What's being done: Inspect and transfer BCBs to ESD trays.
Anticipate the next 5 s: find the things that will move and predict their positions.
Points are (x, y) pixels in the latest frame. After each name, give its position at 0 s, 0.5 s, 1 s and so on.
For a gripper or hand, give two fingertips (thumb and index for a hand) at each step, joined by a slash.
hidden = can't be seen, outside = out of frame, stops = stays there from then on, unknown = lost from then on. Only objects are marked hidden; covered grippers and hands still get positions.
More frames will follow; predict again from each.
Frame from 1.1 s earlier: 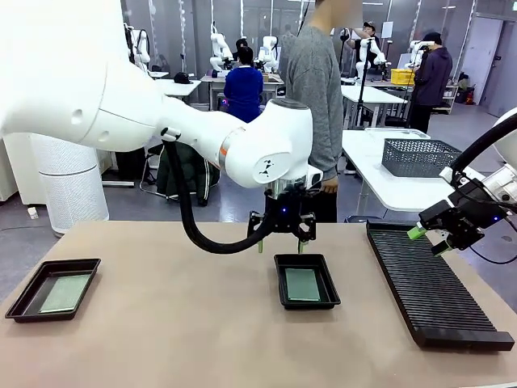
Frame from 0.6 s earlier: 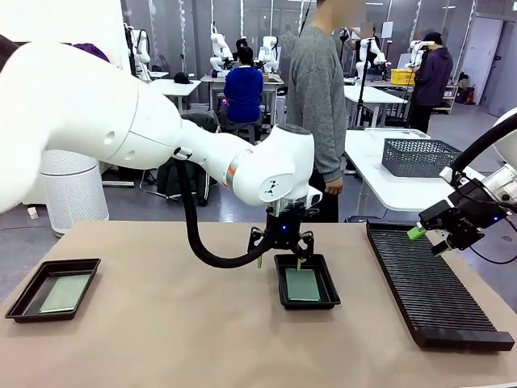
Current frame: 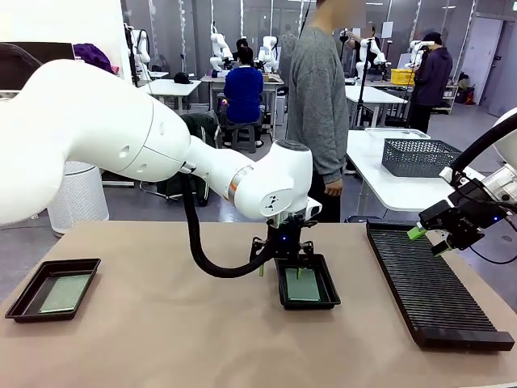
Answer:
black tray with green circuit board: (306, 281) (306, 281) (306, 281) (306, 281) (306, 281) (306, 282) (305, 282) (304, 280) (278, 277) (244, 278) (197, 279)
human hand: (342, 192)/(338, 195) (344, 192)/(340, 196) (346, 194)/(342, 198) (345, 197)/(341, 201) (344, 199)/(340, 203) (346, 201)/(342, 205) (347, 203)/(343, 207) (351, 203)/(347, 207) (351, 205)/(347, 209) (346, 203)/(342, 208) (346, 203)/(342, 208)
robot's left gripper: (299, 278)/(264, 274) (295, 279)/(264, 277) (292, 282)/(268, 281) (289, 282)/(271, 281) (281, 281)/(280, 281) (281, 281)/(280, 281) (281, 281)/(280, 281) (280, 279)/(279, 279) (257, 272)/(256, 272) (221, 272)/(220, 272) (176, 274)/(175, 274)

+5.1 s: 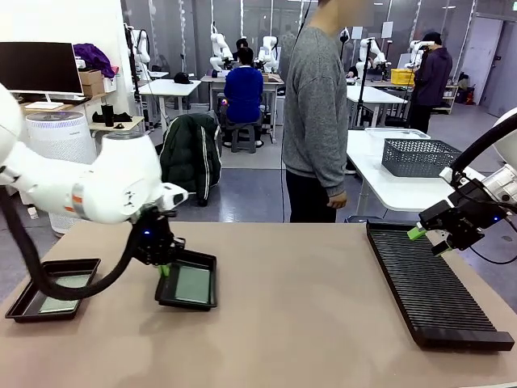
black tray with green circuit board: (187, 279) (160, 278) (136, 278) (128, 283) (126, 286) stops
human hand: (346, 203)/(342, 208) (347, 199)/(343, 204) (348, 195)/(344, 200) (345, 191)/(341, 195) (341, 189)/(337, 193) (339, 188)/(335, 192) (340, 189)/(336, 193) (340, 190)/(336, 194) (340, 191)/(336, 195) (341, 192)/(337, 196) (343, 194)/(339, 199)
robot's left gripper: (167, 274)/(166, 274) (131, 272)/(130, 272) (111, 273)/(110, 273) (103, 279)/(102, 279) (101, 285)/(100, 286) (107, 287)/(91, 288) (116, 278)/(84, 280) (117, 264)/(79, 266) (112, 254)/(72, 254) (111, 246)/(70, 246) (110, 248)/(70, 248)

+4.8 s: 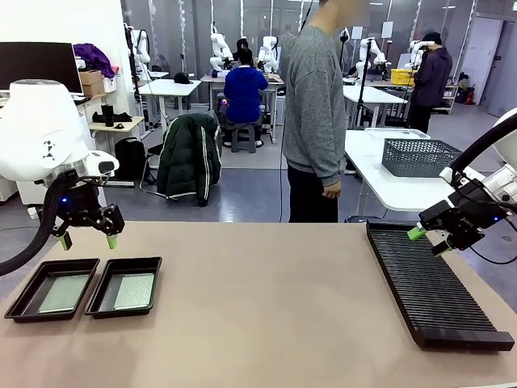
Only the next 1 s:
human hand: (341, 193)/(337, 197) (346, 196)/(342, 200) (353, 200)/(349, 205)

